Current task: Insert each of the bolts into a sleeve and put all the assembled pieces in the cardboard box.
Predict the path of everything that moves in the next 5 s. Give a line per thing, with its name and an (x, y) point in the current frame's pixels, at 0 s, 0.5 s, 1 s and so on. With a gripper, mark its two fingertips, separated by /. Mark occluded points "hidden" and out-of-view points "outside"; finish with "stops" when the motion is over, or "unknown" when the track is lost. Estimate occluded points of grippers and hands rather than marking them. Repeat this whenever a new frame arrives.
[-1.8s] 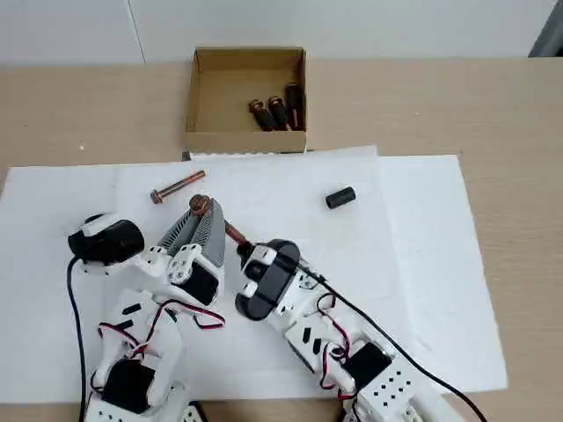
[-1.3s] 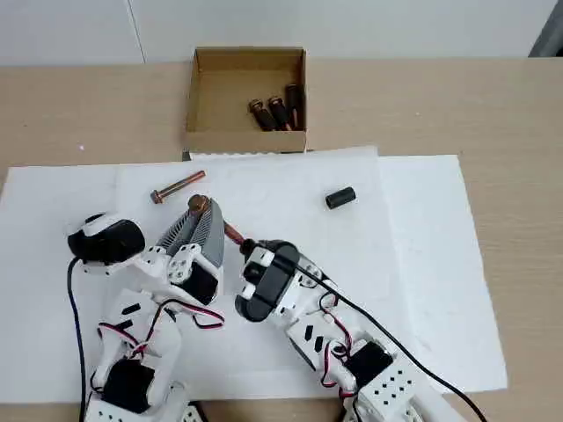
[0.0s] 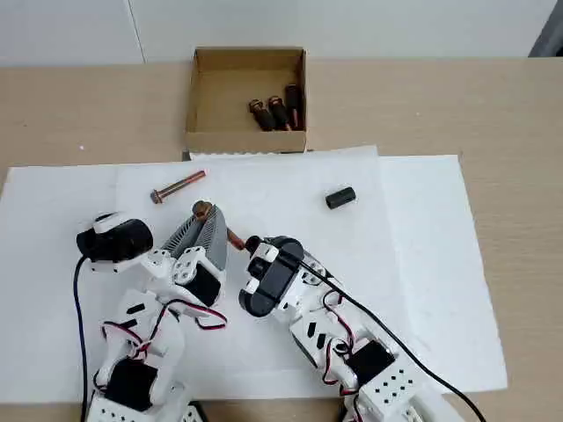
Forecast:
copper bolt: (221, 228) (226, 227) (236, 235) (246, 244) (256, 252) (281, 240) hidden (331, 143) (311, 106) (279, 90) (267, 95)
black sleeve: (259, 249) (253, 252) hidden hidden hidden (275, 235) hidden (331, 144) (310, 105) (278, 85) (266, 89)
left gripper: (199, 212)/(215, 205) (203, 211)/(220, 204) (209, 215)/(233, 210) (214, 218)/(246, 216) (220, 222)/(259, 222) (192, 206)/(205, 206) (173, 218)/(180, 219) (170, 224)/(177, 225) stops
right gripper: (252, 253)/(266, 238) (246, 256)/(260, 242) (247, 254)/(261, 240) (247, 252)/(262, 238) (247, 251)/(262, 236) (264, 243)/(279, 229) (312, 232)/(330, 224) (321, 179)/(341, 172) (301, 114)/(321, 107) (272, 93)/(289, 85) (259, 94)/(281, 80)

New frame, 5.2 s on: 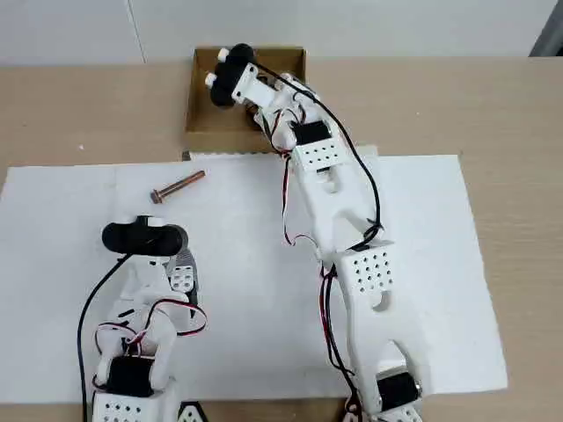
left gripper: (172, 226)/(179, 227) (172, 226)/(179, 227) (172, 226)/(179, 227) (172, 226)/(179, 227) (172, 226)/(179, 227) (172, 226)/(179, 227) (172, 226)/(179, 227) (172, 226)/(179, 227) (172, 226)/(179, 227) (162, 221)/(171, 218) (149, 215)/(161, 207)
right gripper: (259, 93)/(284, 75) (273, 91)/(300, 73) (291, 107)/(318, 95) (318, 171)/(351, 161) (313, 180)/(351, 186) (318, 182)/(352, 193) (324, 184)/(353, 200) (332, 190)/(350, 206) (340, 142)/(359, 145) (357, 172)/(376, 175) (376, 222)/(396, 228)

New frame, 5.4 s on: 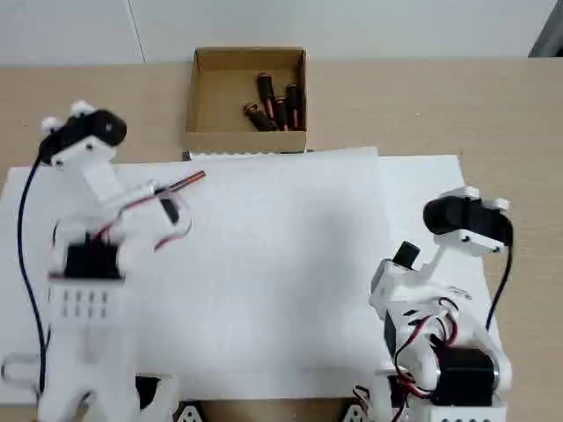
copper bolt: (178, 186) (178, 186) (178, 186) (178, 186) (178, 186) (177, 197) (174, 202) (192, 207) (216, 213) (222, 219) (217, 226)
black sleeve: (404, 258) (418, 261) (419, 265) (418, 265) (417, 262) (417, 262) (418, 261) (406, 261) (391, 262) (368, 257) (340, 249)
left gripper: (139, 210)/(153, 198) (156, 209)/(173, 186) (159, 204)/(173, 176) (159, 205)/(170, 178) (158, 206)/(168, 182) (160, 205)/(169, 188) (157, 208)/(167, 192) (176, 206)/(188, 193) (202, 203)/(216, 195) (208, 205)/(224, 199) (201, 210)/(219, 205)
right gripper: (391, 262)/(412, 271) (405, 263)/(425, 274) (406, 266)/(425, 278) (405, 265)/(424, 277) (404, 262)/(423, 275) (404, 262)/(423, 274) (405, 261)/(424, 273) (393, 262)/(413, 271) (379, 265)/(400, 270) (357, 260)/(378, 259) (331, 250)/(350, 242)

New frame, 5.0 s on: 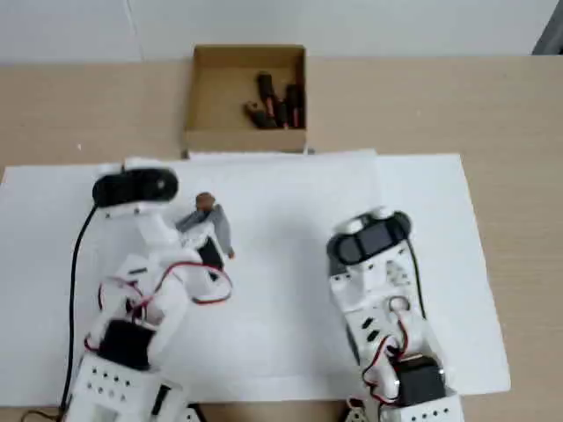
copper bolt: (217, 226) (213, 221) (213, 213) (235, 222) (244, 232) (261, 254) (263, 259) (284, 254) (311, 229) (318, 196) (325, 164)
black sleeve: (340, 249) (299, 242) (272, 251) (271, 250) (270, 251) (267, 258) (266, 259) (282, 251) (309, 226) (317, 195) (325, 164)
left gripper: (201, 210)/(219, 205) (193, 209)/(211, 200) (191, 204)/(210, 193) (211, 210)/(232, 201) (220, 219)/(240, 211) (238, 240)/(259, 234) (235, 236)/(263, 235) (205, 226)/(232, 228) (168, 226)/(175, 226) (172, 229)/(179, 229) (175, 232)/(182, 233)
right gripper: (331, 250)/(350, 242) (292, 249)/(309, 235) (266, 258)/(281, 244) (264, 257)/(280, 242) (262, 257)/(277, 241) (258, 261)/(272, 244) (257, 263)/(271, 246) (274, 255)/(288, 238) (300, 232)/(317, 217) (307, 202)/(325, 189) (314, 172)/(334, 162)

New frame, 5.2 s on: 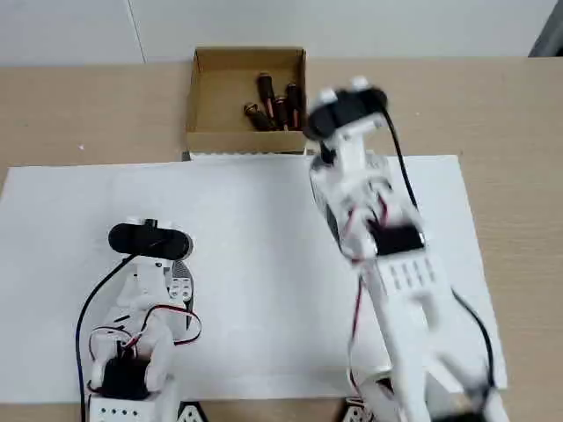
copper bolt: (328, 151) (292, 106) hidden hidden (253, 84) hidden (253, 84) stops
black sleeve: (328, 152) (292, 105) hidden hidden (251, 76) hidden (251, 76) stops
right gripper: (317, 160)/(338, 151) (271, 109)/(289, 100) (248, 100)/(264, 89) (243, 93)/(257, 78) (241, 86)/(254, 63) (253, 71)/(273, 46) (309, 57)/(336, 36) (400, 39)/(424, 25) (498, 20)/(516, 12) (456, 100)/(471, 94) (414, 179)/(426, 176)

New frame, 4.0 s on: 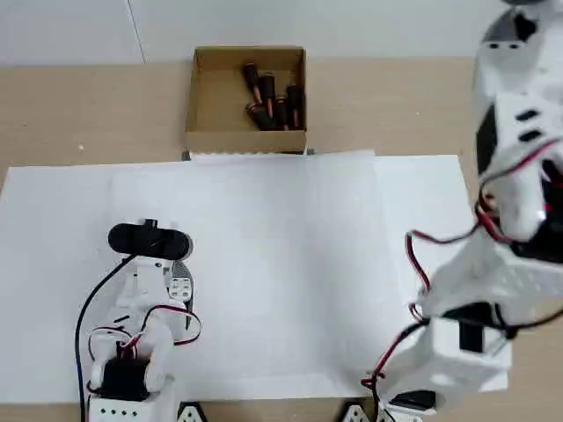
right gripper: (498, 20)/(516, 12) (456, 100)/(471, 94) (414, 179)/(426, 176) (380, 244)/(389, 243) (376, 253)/(385, 251) stops

